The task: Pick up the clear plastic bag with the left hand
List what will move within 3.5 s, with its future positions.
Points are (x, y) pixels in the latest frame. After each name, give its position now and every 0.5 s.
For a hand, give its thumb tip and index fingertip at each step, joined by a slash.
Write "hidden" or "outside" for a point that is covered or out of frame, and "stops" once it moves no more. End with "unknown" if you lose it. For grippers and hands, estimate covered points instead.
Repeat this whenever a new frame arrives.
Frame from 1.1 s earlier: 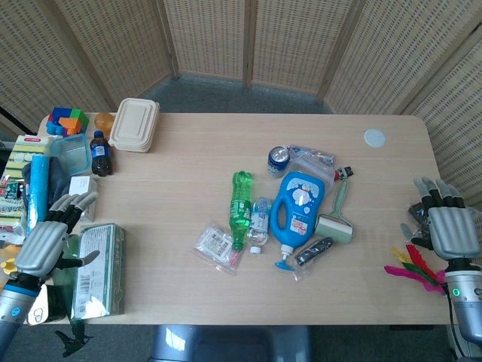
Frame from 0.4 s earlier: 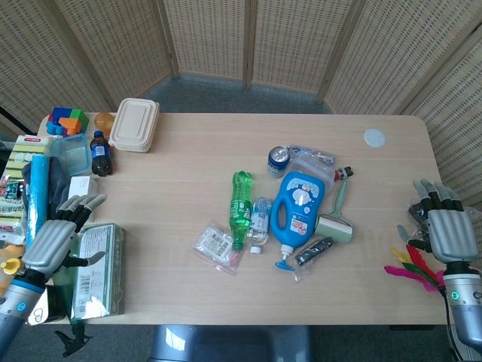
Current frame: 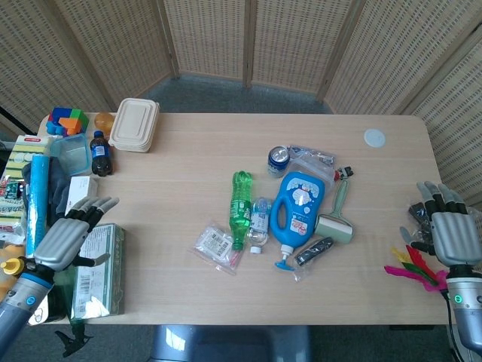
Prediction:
clear plastic bag with white label: (218, 248) (218, 248) (218, 248) (218, 248) (218, 249) (215, 247) (209, 224) (208, 200)
left hand: (109, 255)/(118, 200) (148, 262)/(166, 215) (179, 261)/(200, 219) (199, 263)/(219, 225) (207, 264)/(222, 235) (207, 256)/(216, 236) (205, 235)/(210, 214) (204, 213)/(206, 192)
right hand: (401, 228)/(419, 183) (402, 232)/(419, 187) (404, 233)/(421, 188) (408, 233)/(426, 188) (410, 234)/(430, 189) (411, 234)/(431, 189) (409, 234)/(429, 189) (407, 235)/(426, 191)

